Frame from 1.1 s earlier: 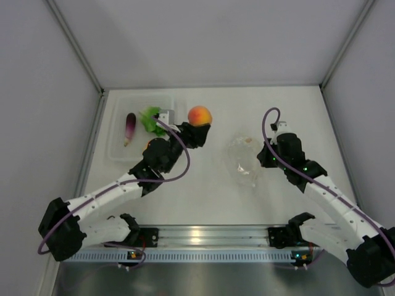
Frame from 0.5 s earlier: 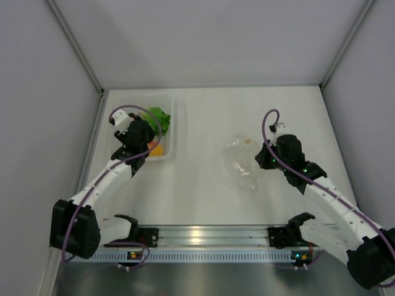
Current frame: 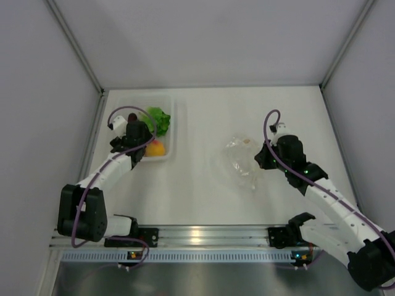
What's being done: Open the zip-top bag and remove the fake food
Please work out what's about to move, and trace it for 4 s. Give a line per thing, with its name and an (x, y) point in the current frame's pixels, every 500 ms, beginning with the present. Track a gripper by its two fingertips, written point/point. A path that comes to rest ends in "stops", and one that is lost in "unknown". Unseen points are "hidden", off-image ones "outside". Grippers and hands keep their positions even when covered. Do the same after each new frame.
clear zip-top bag: (243, 161) (244, 160) (262, 132) (292, 128) (289, 128) (285, 129) stops
robot's left gripper: (130, 150)/(145, 136) (138, 143)/(155, 132) (141, 153)/(160, 148) (134, 155)/(154, 150) (129, 157)/(149, 152) (120, 157)/(141, 150) (115, 158)/(136, 150) (113, 161)/(134, 154) (112, 162)/(133, 155)
robot's right gripper: (256, 157)/(256, 157) (257, 155)/(257, 155) (276, 132)/(276, 132) (295, 124)/(295, 124) (267, 120)/(275, 120) (256, 116)/(280, 117) (288, 141)/(314, 142) (295, 149)/(322, 149) (291, 154)/(317, 154)

